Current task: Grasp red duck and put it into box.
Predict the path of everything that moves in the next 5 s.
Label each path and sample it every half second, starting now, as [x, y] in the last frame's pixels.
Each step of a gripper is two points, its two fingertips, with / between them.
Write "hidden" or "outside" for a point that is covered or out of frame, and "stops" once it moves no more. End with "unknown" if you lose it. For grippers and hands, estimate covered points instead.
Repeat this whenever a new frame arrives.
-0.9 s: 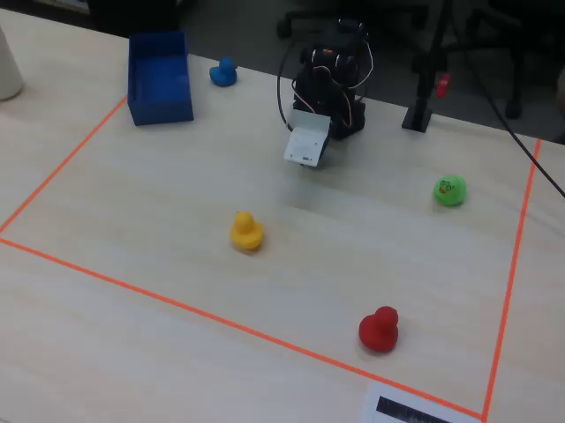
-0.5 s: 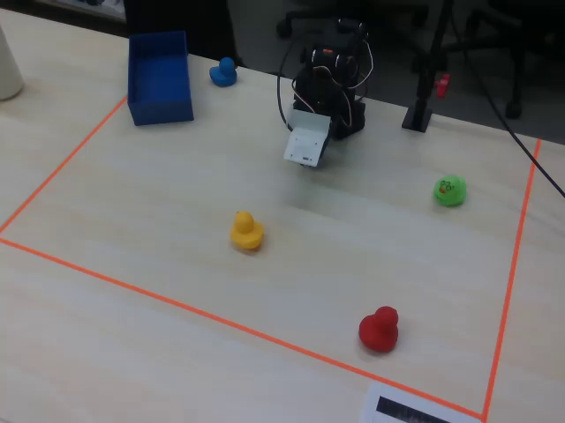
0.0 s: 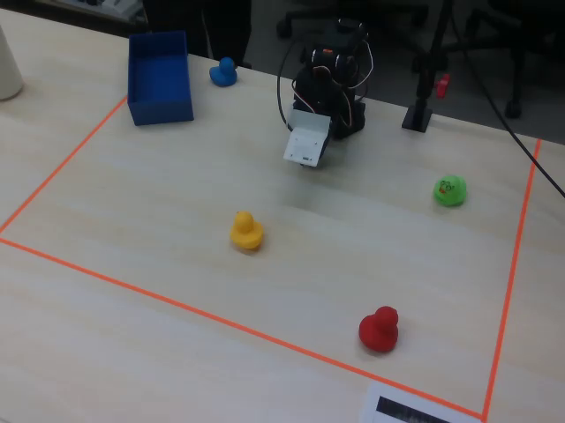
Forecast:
red rubber duck: [379, 330] [379, 330] [379, 330] [379, 330] [379, 330] [379, 330] [379, 330] [379, 331] [378, 331] [341, 311] [245, 188]
black robot gripper: [302, 166]/[308, 167] [302, 166]/[308, 167] [302, 166]/[308, 167] [298, 175]/[309, 176] [331, 208]/[368, 204] [348, 245]/[391, 239] [358, 282]/[402, 274] [366, 313]/[410, 305] [370, 325]/[401, 320] [333, 307]/[357, 309] [237, 182]/[251, 190]

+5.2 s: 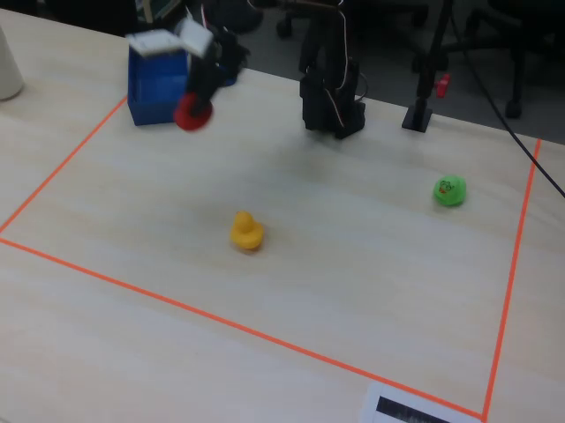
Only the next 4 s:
red rubber duck: [192, 112] [154, 43] [167, 70] [172, 90] [164, 93] stops
black robot gripper: [186, 106]/[194, 116] [147, 37]/[142, 45] [157, 60]/[151, 71] [159, 62]/[145, 81] [180, 71]/[179, 78] [298, 152]/[306, 152] [304, 162]/[312, 164] stops

